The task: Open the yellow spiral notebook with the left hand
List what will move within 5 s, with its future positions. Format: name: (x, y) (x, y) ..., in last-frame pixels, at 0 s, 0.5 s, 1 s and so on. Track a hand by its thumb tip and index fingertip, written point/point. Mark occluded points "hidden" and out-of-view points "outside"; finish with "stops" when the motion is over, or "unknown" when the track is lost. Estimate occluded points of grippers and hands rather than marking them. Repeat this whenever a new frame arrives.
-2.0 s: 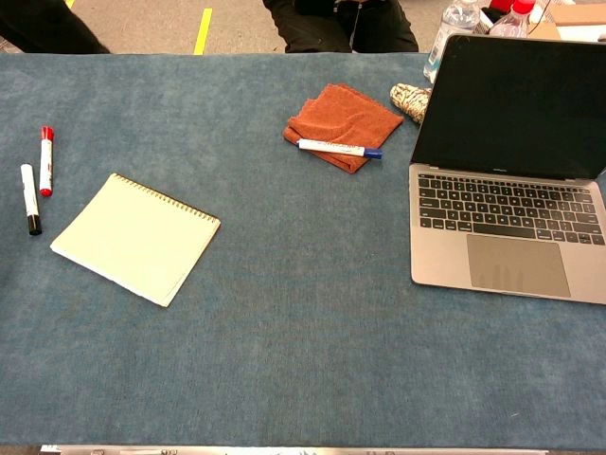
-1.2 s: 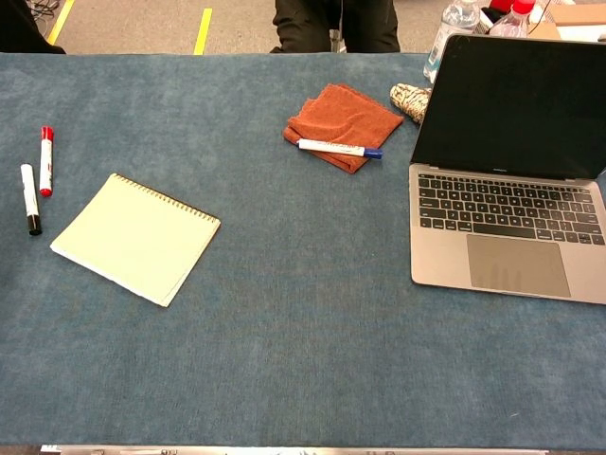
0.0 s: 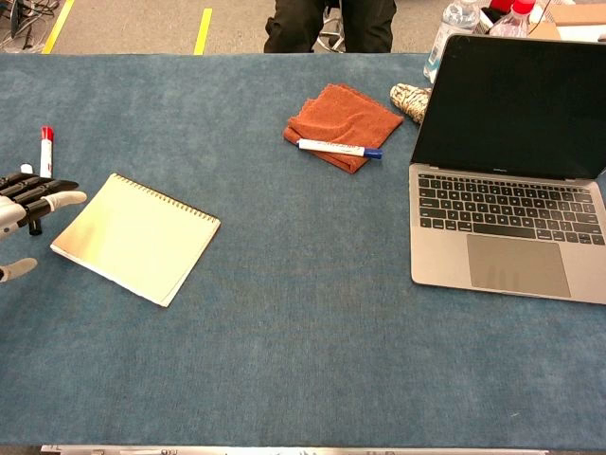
yellow spiral notebook: (137, 238) (137, 238) (137, 238) (144, 235) (158, 228) (168, 224) stops
left robot hand: (36, 263)/(85, 197) (45, 265)/(94, 204) (56, 263)/(101, 203) (70, 251)/(115, 193) (88, 229)/(131, 171) (94, 211)/(136, 148) (113, 216)/(157, 155) (173, 229)/(208, 185) (223, 234)/(232, 206) (237, 249)/(243, 222) (234, 274)/(242, 244)

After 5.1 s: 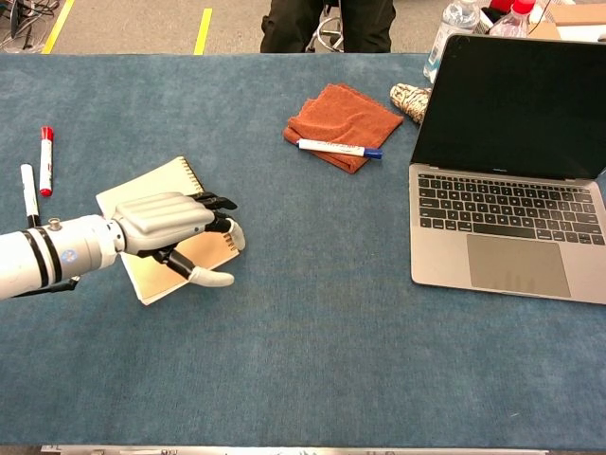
yellow spiral notebook: (166, 227) (146, 227) (146, 227) (146, 227) (146, 227) (147, 227) (162, 221) (179, 212) (180, 207) (171, 207) (130, 208)
left robot hand: (233, 280)/(241, 248) (199, 298)/(212, 262) (132, 253)/(187, 205) (91, 245)/(144, 197) (86, 256)/(137, 210) (96, 259)/(144, 214) (117, 253)/(161, 205) (140, 243)/(178, 195) (150, 235)/(185, 196) (145, 232)/(153, 221) (87, 231)/(96, 221)

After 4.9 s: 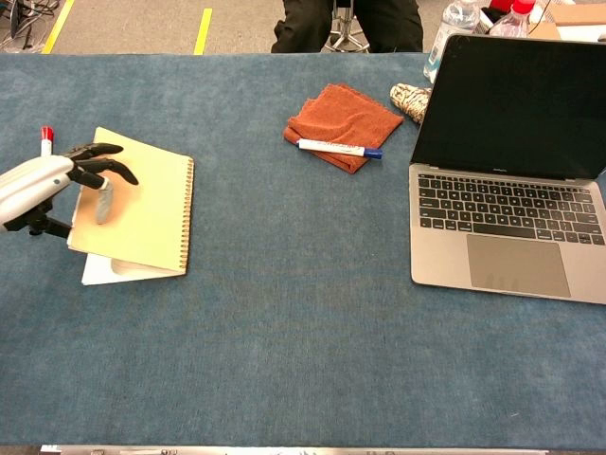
yellow spiral notebook: (134, 209) (121, 208) (144, 224) (161, 240) (169, 246) stops
left robot hand: (91, 232)/(100, 223) (92, 225)/(102, 217) (170, 228)/(188, 222) (222, 249)/(265, 225) (232, 252)/(287, 202) (204, 241)/(249, 177) (202, 249)/(243, 180) (244, 269)/(291, 203) (235, 268)/(284, 200) (161, 225)/(210, 156) (84, 201)/(118, 125)

